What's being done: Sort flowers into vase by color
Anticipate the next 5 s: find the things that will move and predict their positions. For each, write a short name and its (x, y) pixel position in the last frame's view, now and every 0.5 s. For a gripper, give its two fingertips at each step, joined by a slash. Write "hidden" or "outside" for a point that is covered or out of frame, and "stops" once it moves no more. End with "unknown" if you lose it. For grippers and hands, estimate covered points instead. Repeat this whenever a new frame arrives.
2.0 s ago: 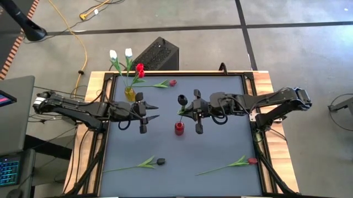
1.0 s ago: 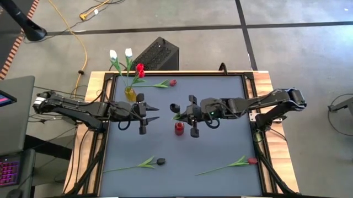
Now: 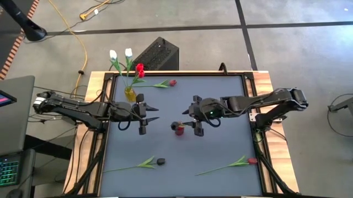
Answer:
dark red tulip: (229, 166) (229, 166) (229, 166) (229, 166) (229, 166) (229, 165) (229, 164) (229, 165) (225, 162) (219, 145) (213, 117)
robot's right gripper: (183, 124)/(183, 114) (195, 127)/(195, 118) (207, 148)/(206, 138) (217, 167)/(215, 157) (226, 178)/(224, 168) (229, 177)/(227, 167) (227, 168)/(226, 159) (227, 166)/(226, 162) (221, 165)/(221, 165) (211, 146)/(211, 146) (209, 118)/(209, 118)

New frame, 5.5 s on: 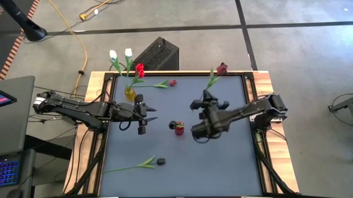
dark red tulip: (207, 89) (208, 94) (207, 93) (208, 85) (203, 84) (197, 84) (192, 84) (188, 84) (184, 84) (185, 81) (181, 77)
robot's left gripper: (156, 111)/(157, 117) (156, 103)/(157, 109) (158, 102)/(160, 108) (170, 96)/(171, 101) (182, 93)/(182, 98) (178, 91)/(178, 95) (178, 94)/(178, 98) (178, 96)/(177, 99) (178, 97)/(178, 98) (178, 96)/(178, 96) (176, 84)/(176, 84)
robot's right gripper: (205, 91)/(205, 91) (207, 95)/(206, 95) (205, 96)/(205, 96) (206, 87)/(206, 87) (204, 81)/(204, 81) (194, 87)/(194, 87) (187, 87)/(187, 87) (183, 86)/(183, 86) (182, 87)/(182, 87) (182, 90)/(179, 88) (191, 92)/(188, 88)

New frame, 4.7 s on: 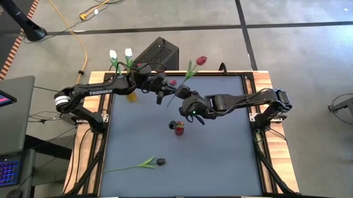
dark red tulip: (186, 80) (176, 74) (156, 81) (162, 90) (171, 93) (174, 95) (175, 97) (177, 100) (181, 105) (183, 112) (181, 114)
robot's left gripper: (178, 91)/(178, 91) (172, 85)/(172, 85) (160, 95)/(160, 95) (170, 102)/(170, 102) (177, 105)/(177, 105) (177, 108)/(177, 108) (177, 110)/(177, 110) (178, 111)/(178, 111) (182, 117)/(182, 117) (182, 120)/(182, 120) (182, 121)/(181, 123)
robot's right gripper: (184, 90)/(180, 87) (203, 96)/(201, 90) (214, 111)/(214, 106) (215, 119)/(215, 115) (203, 122)/(203, 118) (199, 124)/(199, 120) (195, 123)/(195, 119) stops

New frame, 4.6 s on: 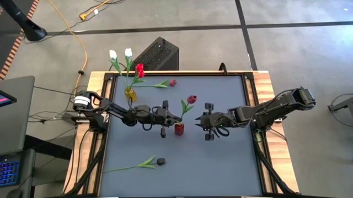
black tulip: (137, 166) (137, 166) (137, 166) (137, 166) (137, 166) (137, 166) (137, 165) (137, 165) (138, 165) (141, 165) (144, 164)
robot's left gripper: (182, 120)/(182, 120) (182, 121)/(181, 123) (175, 119)/(174, 122) (160, 127)/(159, 130) (145, 149)/(145, 152) (137, 160)/(137, 164) (136, 166)/(136, 170) (135, 164)/(135, 168) (132, 165)/(132, 169) (132, 168)/(132, 168) (139, 165)/(139, 165)
robot's right gripper: (196, 124)/(196, 120) (196, 124)/(196, 120) (195, 123)/(196, 119) (195, 123)/(195, 118) (194, 123)/(195, 118) (192, 129)/(193, 125) (195, 141)/(196, 137) stops

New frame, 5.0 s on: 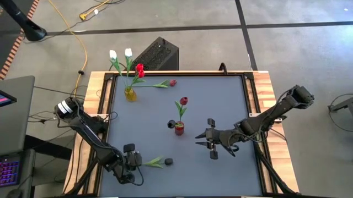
black tulip: (144, 164) (147, 161) (149, 159) (151, 157) (151, 157) (151, 156) (158, 154) (165, 156) (165, 151) (161, 139) (147, 120)
robot's left gripper: (139, 165)/(139, 165) (145, 161)/(145, 161) (148, 154)/(148, 157) (132, 151)/(132, 158) (126, 152)/(126, 158) (126, 155)/(126, 155) (137, 154)/(137, 154) (150, 161)/(150, 161) (161, 154)/(161, 154) (166, 143)/(166, 143) (169, 121)/(169, 121)
robot's right gripper: (196, 143)/(196, 138) (196, 143)/(196, 138) (196, 143)/(196, 138) (197, 145)/(197, 140) (197, 145)/(197, 140) (197, 145)/(197, 140) (197, 145)/(197, 140) (197, 145)/(197, 140) (197, 145)/(197, 140) (197, 138)/(197, 134) (196, 134)/(196, 130)

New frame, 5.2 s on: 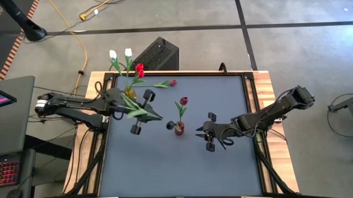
black tulip: (139, 111) (143, 97) (150, 94) (151, 96) (156, 95) (165, 98) (171, 105) (175, 108) (178, 113) stops
robot's left gripper: (162, 118)/(162, 118) (164, 107)/(164, 107) (172, 109)/(172, 109) (168, 110)/(168, 110) (174, 113)/(174, 113) (178, 118)/(178, 118) (180, 122)/(180, 122) stops
robot's right gripper: (196, 135)/(197, 131) (195, 135)/(196, 131) (195, 134)/(196, 129) (196, 134)/(196, 129) (194, 132)/(195, 127) (194, 132)/(195, 127) (194, 132)/(195, 128) (194, 132)/(195, 128) (195, 133)/(195, 128) (188, 130)/(188, 125) (184, 109)/(185, 104)

